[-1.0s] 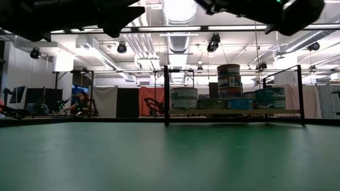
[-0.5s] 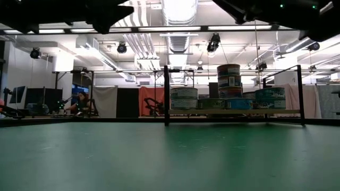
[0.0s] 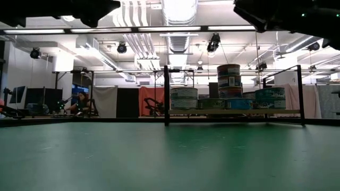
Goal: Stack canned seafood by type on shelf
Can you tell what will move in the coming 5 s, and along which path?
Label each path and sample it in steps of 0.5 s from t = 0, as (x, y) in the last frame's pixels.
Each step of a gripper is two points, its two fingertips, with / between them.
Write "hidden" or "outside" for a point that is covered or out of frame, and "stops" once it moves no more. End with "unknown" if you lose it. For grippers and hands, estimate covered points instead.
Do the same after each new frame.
robot's left gripper: (121, 4)/outside (117, 15)/(113, 7) (117, 15)/(113, 7) (117, 13)/(113, 5) (116, 15)/(112, 8) (97, 18)/(93, 10) (85, 16)/(80, 6) (89, 39)/(83, 32) (90, 43)/(84, 37) (91, 47)/(85, 41) (92, 51)/(86, 46)
robot's right gripper: (234, 4)/(232, 9) (250, 9)/(248, 14) (257, 10)/(255, 15) (258, 11)/(257, 17) (261, 21)/(259, 25) (266, 24)/(263, 29) (266, 27)/(262, 32) (265, 30)/(262, 34) stops

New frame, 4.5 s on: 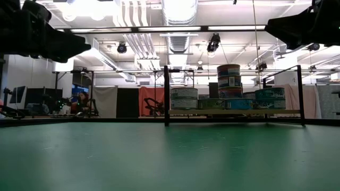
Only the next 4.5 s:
robot's left gripper: (91, 47)/(85, 41) (92, 51)/(86, 46) (93, 55)/(87, 51) (93, 58)/(87, 55) stops

